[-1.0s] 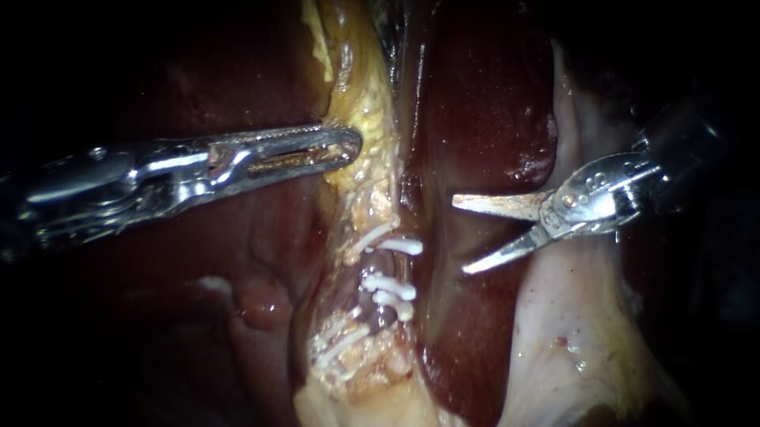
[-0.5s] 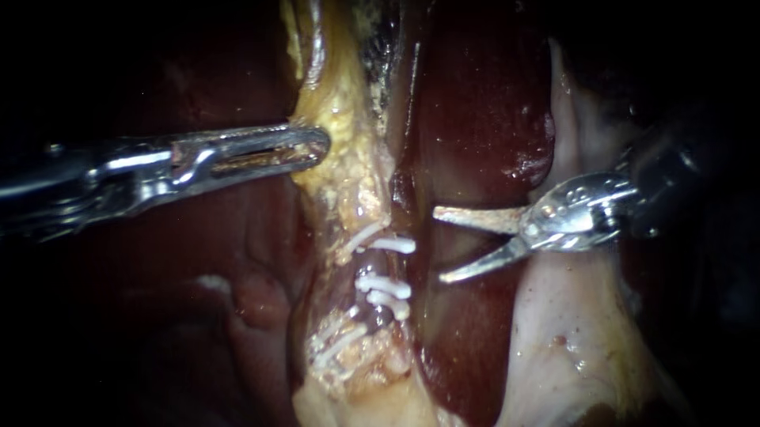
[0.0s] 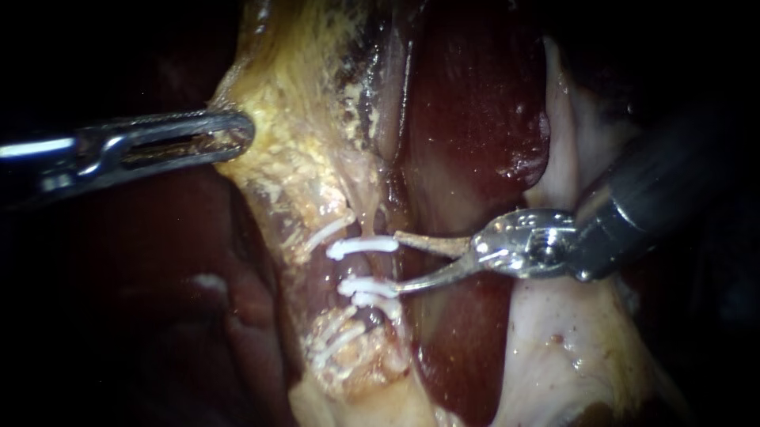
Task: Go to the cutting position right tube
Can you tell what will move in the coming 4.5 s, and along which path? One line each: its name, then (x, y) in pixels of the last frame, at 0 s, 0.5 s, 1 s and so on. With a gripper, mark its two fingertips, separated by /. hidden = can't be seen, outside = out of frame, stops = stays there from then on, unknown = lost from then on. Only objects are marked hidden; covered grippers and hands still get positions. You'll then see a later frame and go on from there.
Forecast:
right gripper: (394, 235)/(394, 289) (388, 248)/(391, 299) (373, 255)/(369, 300) (367, 253)/(363, 295) (357, 256)/(351, 295) (347, 259)/(339, 295) (340, 261)/(329, 295) stops

